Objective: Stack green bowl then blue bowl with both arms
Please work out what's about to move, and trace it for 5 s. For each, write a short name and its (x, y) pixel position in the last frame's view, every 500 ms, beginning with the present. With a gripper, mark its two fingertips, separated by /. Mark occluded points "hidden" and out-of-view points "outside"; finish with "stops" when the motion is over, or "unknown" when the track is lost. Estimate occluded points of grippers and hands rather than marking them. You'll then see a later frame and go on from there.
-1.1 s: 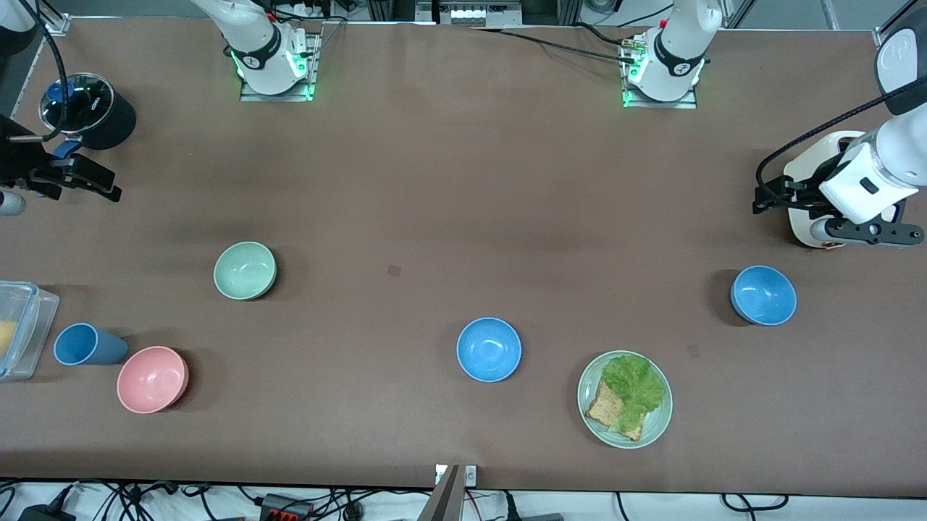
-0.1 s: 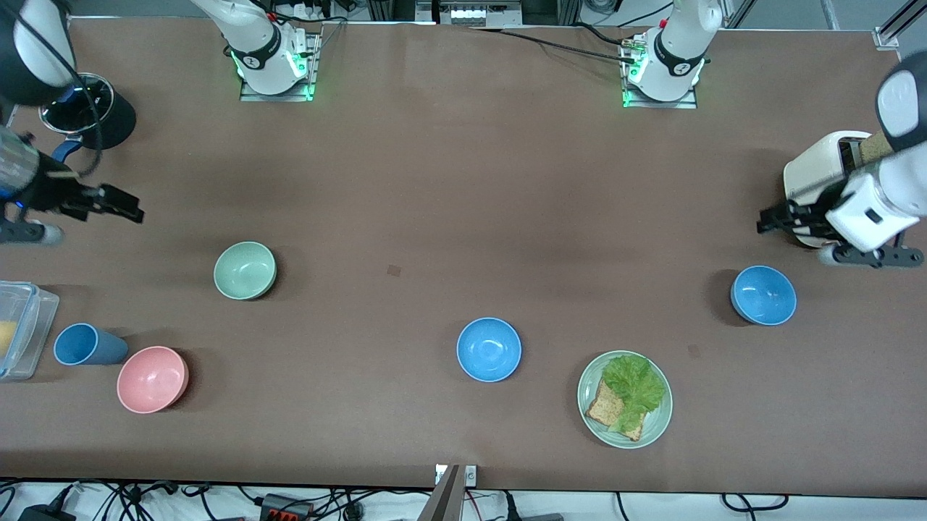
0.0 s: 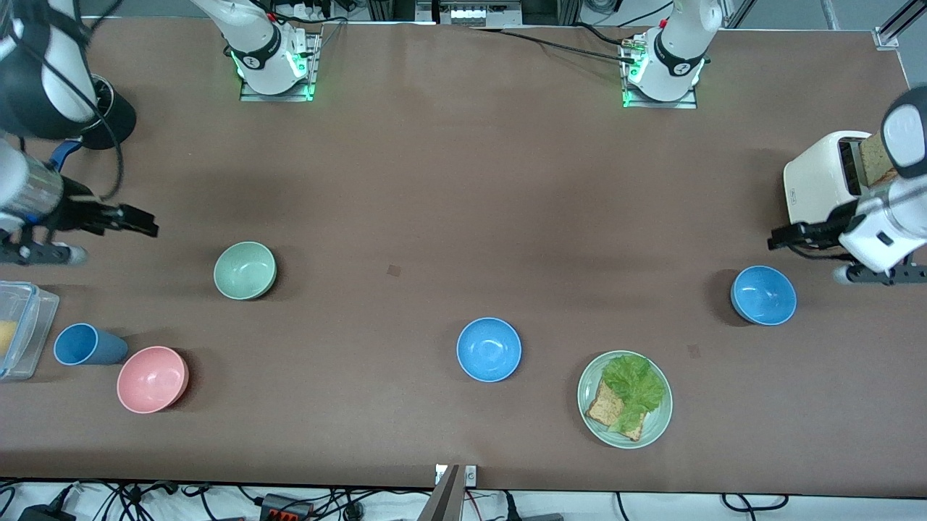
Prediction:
green bowl: (245, 271) (245, 271) (245, 271) (252, 274) (290, 267) (368, 244) (447, 221) (472, 214) stops
blue bowl: (763, 295) (763, 295) (763, 295) (762, 289) (752, 274) (727, 248) (703, 222) (649, 201) (603, 195) (569, 199) (508, 212)
robot's left gripper: (771, 246)/(817, 246) (780, 287)/(820, 285) (779, 295)/(815, 296) (785, 296)/(792, 297) (785, 283)/(787, 284) (781, 258)/(783, 258) (745, 232)/(747, 233) (668, 201)/(670, 201) (637, 189)/(639, 188) (594, 195)/(596, 195) (532, 212)/(534, 211)
robot's right gripper: (105, 230)/(153, 232) (161, 264)/(202, 266) (193, 271)/(224, 272) (213, 271)/(215, 271) (267, 275)/(269, 275) (393, 232)/(395, 232) (439, 215)/(441, 215) (442, 214)/(453, 215) (385, 234)/(429, 242) (256, 278)/(303, 291) (165, 282)/(216, 295)

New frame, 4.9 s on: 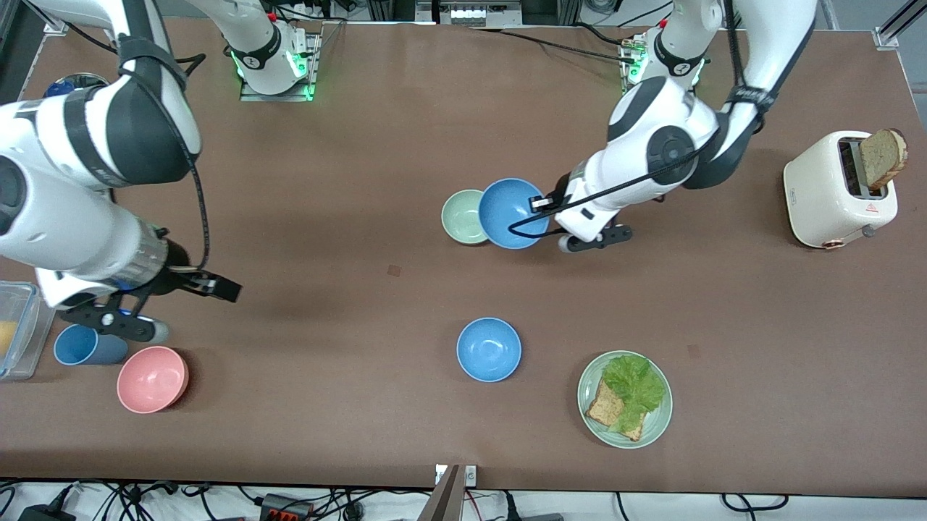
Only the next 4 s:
blue bowl: (513, 213) (487, 211) (472, 213) stops
robot's left gripper: (539, 209)/(541, 209) (514, 212)/(516, 211) (499, 213)/(501, 213) (497, 212)/(499, 212) (498, 220)/(516, 218) (525, 236)/(558, 234) (604, 259)/(646, 264) (697, 269)/(743, 272) (749, 236)/(800, 236)
robot's right gripper: (183, 281)/(233, 296) (51, 275)/(108, 282) (33, 233)/(92, 238) (62, 194)/(117, 198) stops

